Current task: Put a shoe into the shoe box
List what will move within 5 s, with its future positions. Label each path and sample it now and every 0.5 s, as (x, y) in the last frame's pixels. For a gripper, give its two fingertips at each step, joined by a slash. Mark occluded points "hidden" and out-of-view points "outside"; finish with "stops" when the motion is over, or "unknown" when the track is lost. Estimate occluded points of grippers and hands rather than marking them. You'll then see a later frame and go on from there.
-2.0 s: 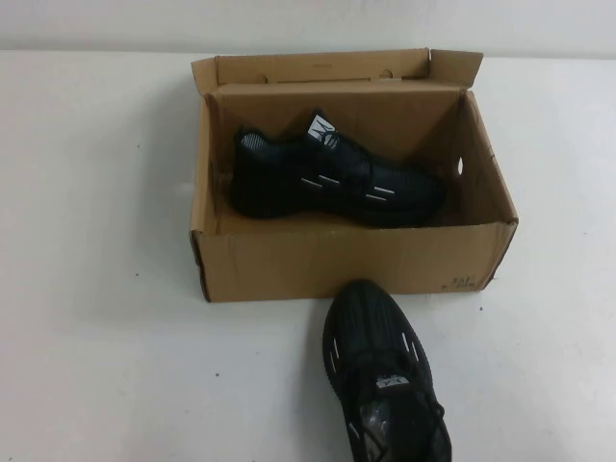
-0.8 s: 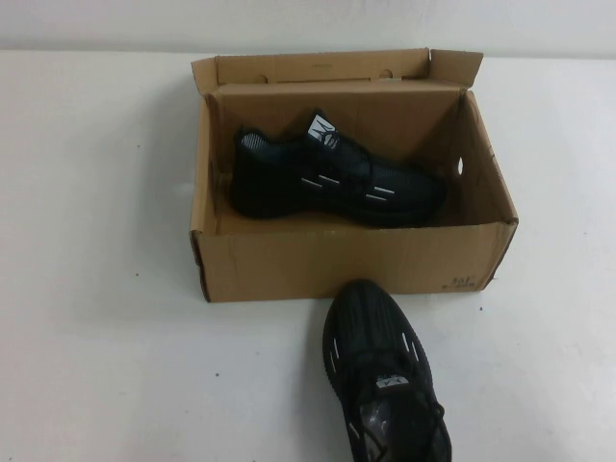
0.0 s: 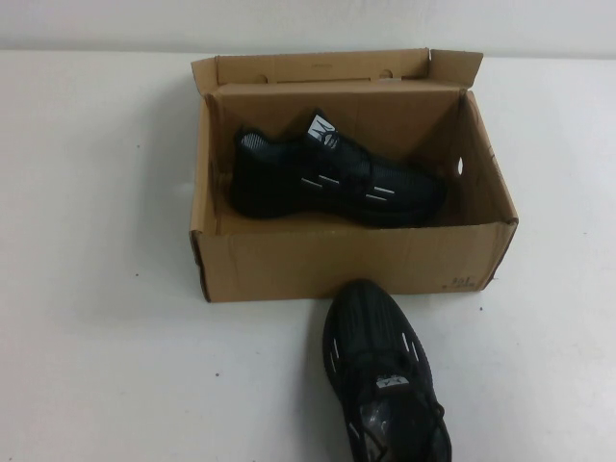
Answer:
robot's right gripper: outside outside outside outside outside (469, 398)/(471, 378) (399, 402)/(402, 374) (384, 378)/(384, 375) (365, 391)/(365, 391) (369, 397)/(369, 397) (373, 403)/(373, 403)

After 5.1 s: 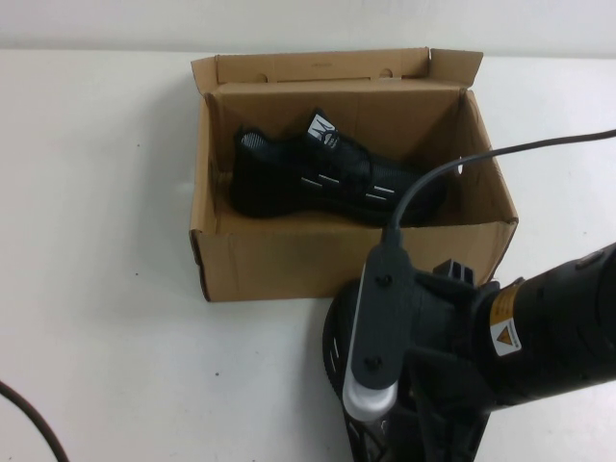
robot's right gripper: (372, 402)/(372, 401) (371, 401)/(371, 401) (378, 387)/(378, 387) (402, 408)/(405, 366) (400, 422)/(404, 383) (401, 405)/(410, 367) (332, 418)/(368, 402) (341, 436)/(378, 430) (341, 439)/(376, 435) (334, 451)/(367, 448) (359, 450)/(360, 450)

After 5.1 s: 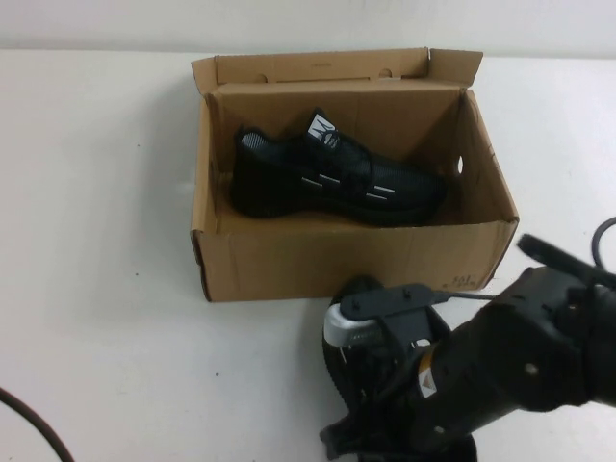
black sneaker: (398, 378) (402, 349) (402, 273) (406, 237) (426, 221) (397, 231) (379, 230) (361, 229) (346, 228) stops
robot's left gripper: outside (26, 378)/(26, 378) (83, 368)/(83, 368) (216, 333)/(216, 333) (210, 245)/(214, 236) (204, 246)/(217, 202) (231, 252)/(243, 206) (250, 236)/(254, 225) (250, 239)/(255, 231) (249, 238)/(254, 232) (239, 229)/(245, 224)
robot's right gripper: (366, 449)/(367, 448) (444, 401)/(444, 400) (461, 304)/(461, 303) (485, 257)/(486, 256) (514, 255)/(515, 253) (471, 266)/(471, 264) (431, 248)/(431, 247) (415, 255)/(415, 254) (403, 298)/(408, 241) (476, 350)/(496, 249) (407, 180)/(465, 178)

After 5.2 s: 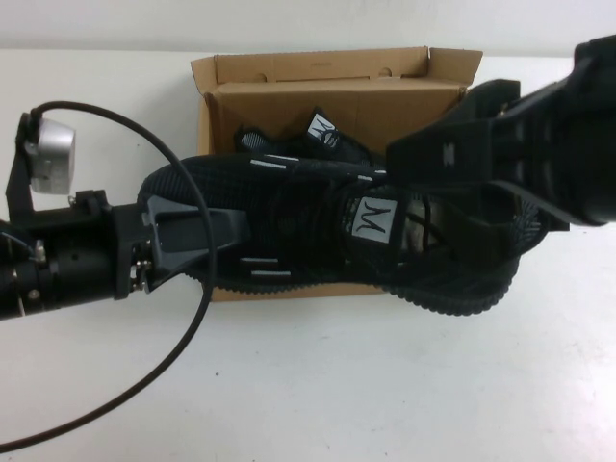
black sneaker: (346, 230) (347, 233) (348, 235) (343, 237) (342, 236) (374, 230) (414, 223) (454, 215) (439, 175) (379, 151) (350, 190)
robot's left gripper: (239, 229)/(245, 224) (236, 227)/(243, 222) (240, 230)/(246, 225) (242, 234)/(249, 230) (241, 234)/(247, 230) (242, 238)/(259, 223) (247, 239)/(265, 219) (235, 142)/(253, 124) (202, 135)/(203, 135) (24, 147)/(24, 148) (11, 174)/(11, 174)
robot's right gripper: (395, 167)/(443, 169) (362, 216)/(408, 225) (361, 207)/(407, 220) (297, 241)/(341, 251) (301, 246)/(306, 247) (304, 242)/(306, 242) (360, 240)/(362, 240) (422, 220)/(424, 220) (426, 156)/(427, 156) (350, 143)/(351, 143) (324, 177)/(325, 177)

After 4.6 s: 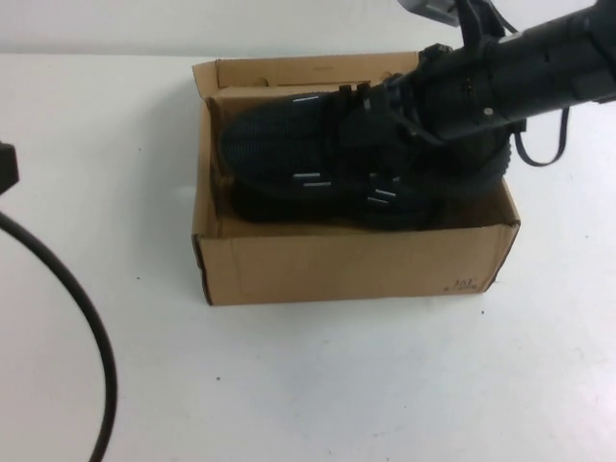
black sneaker: (366, 147) (346, 200) (341, 214) (341, 215) (343, 227) (341, 221) stops
robot's left gripper: (10, 158)/(10, 158) (10, 174)/(11, 174) (2, 160)/(2, 160) (1, 159)/(2, 160) (2, 174)/(2, 174) outside outside outside outside outside outside
robot's right gripper: (343, 134)/(344, 134) (321, 191)/(322, 191) (317, 213)/(318, 213) (300, 209)/(331, 218) (345, 165)/(379, 162) (458, 62)/(476, 54) outside outside outside outside outside

